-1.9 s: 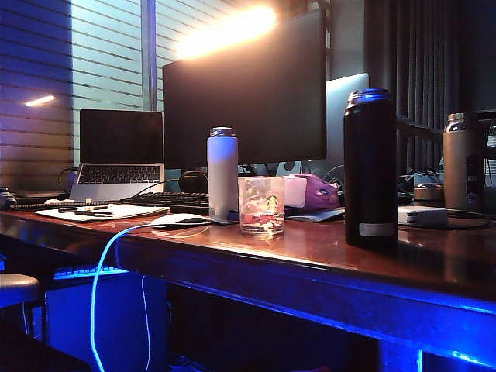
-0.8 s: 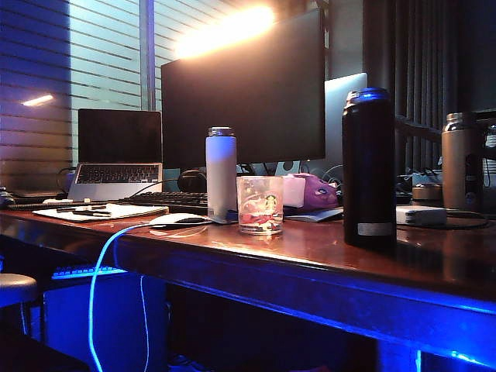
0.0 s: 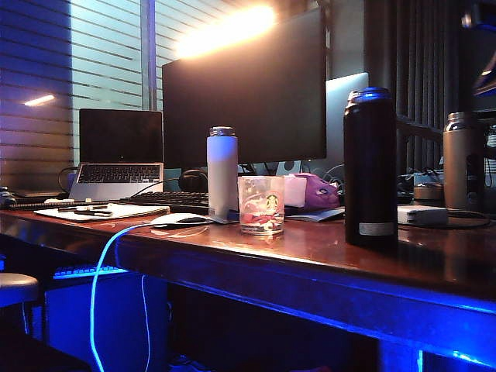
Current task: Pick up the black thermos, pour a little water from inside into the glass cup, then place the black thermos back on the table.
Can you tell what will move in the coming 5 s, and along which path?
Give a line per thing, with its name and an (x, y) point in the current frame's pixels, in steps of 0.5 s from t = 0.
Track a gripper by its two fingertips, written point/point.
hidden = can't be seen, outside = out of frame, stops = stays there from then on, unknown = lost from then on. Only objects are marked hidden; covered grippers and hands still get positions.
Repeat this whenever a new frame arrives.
robot's right gripper: (487, 71)/(488, 71) (460, 88)/(461, 88) (401, 96)/(458, 115) (372, 130)/(434, 137) (378, 155)/(442, 160) (355, 162)/(418, 166) (336, 176)/(395, 179) (337, 179)/(396, 181) (340, 174)/(397, 173) (336, 171)/(391, 171) (342, 172)/(381, 172)

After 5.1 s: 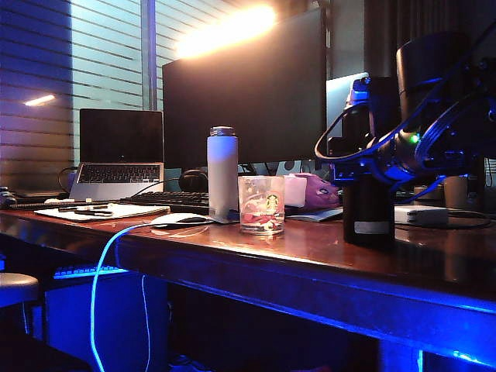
black thermos: (368, 167) (360, 162) (340, 131) (328, 140) (321, 148) (317, 155) (315, 165) stops
robot's right gripper: (342, 173)/(381, 173) (334, 170)/(371, 168) (318, 134)/(352, 131) (309, 147)/(341, 139) (305, 158)/(334, 147) (302, 171)/(329, 156) (301, 182)/(325, 163) (302, 185)/(322, 163) (304, 185)/(320, 160) (306, 189)/(318, 161) (307, 181)/(317, 152)

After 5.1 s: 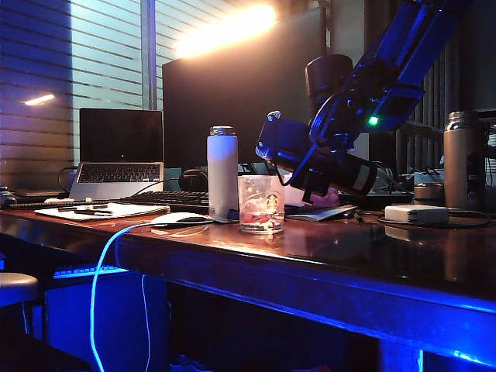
black thermos: (316, 164) (316, 164) (318, 164) (320, 165) (321, 167) (319, 167) (316, 168) (319, 152) (338, 127) (365, 126) (368, 144)
robot's right gripper: (308, 181)/(318, 152) (309, 181)/(316, 152) (311, 181)/(318, 152) (314, 181)/(321, 152) (315, 185)/(321, 155) (311, 184)/(319, 156) (304, 186)/(321, 161) (303, 163)/(330, 149) (315, 131)/(345, 120) (341, 133)/(377, 128) (345, 150)/(380, 149)

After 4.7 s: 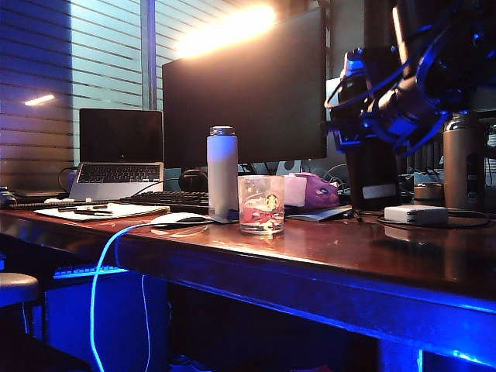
black thermos: (368, 136) (369, 152) (369, 158) (364, 161) (360, 166) stops
robot's right gripper: (341, 140)/(377, 138) (344, 167)/(380, 166) (343, 166)/(379, 166) (336, 170)/(373, 170) (324, 160)/(372, 160) (332, 152)/(381, 152) (327, 138)/(376, 139) (337, 134)/(388, 136) (401, 68)/(408, 68) outside outside

